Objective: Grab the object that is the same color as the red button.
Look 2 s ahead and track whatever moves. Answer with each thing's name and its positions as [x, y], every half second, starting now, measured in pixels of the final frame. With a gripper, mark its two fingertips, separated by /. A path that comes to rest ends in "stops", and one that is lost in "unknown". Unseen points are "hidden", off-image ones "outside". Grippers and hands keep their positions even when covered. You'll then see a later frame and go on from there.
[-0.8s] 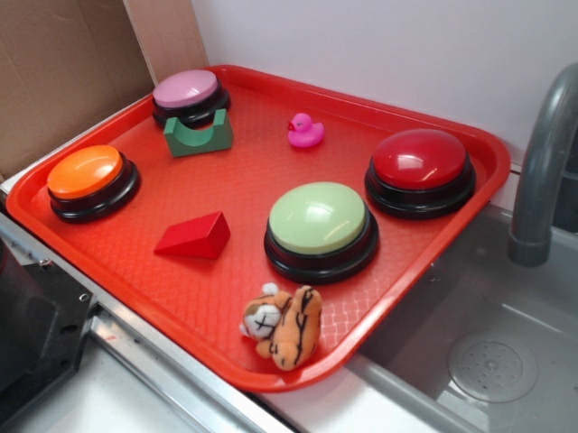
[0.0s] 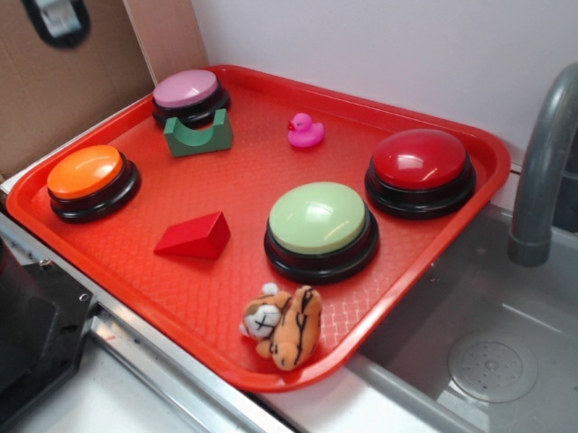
red wedge block: [198, 237] [198, 237] [198, 237] [198, 237] [178, 217]
robot's right gripper: [65, 12]/[82, 42] [163, 126]/[132, 174] [199, 180]/[176, 235] [234, 226]/[203, 277] [220, 230]/[197, 269]

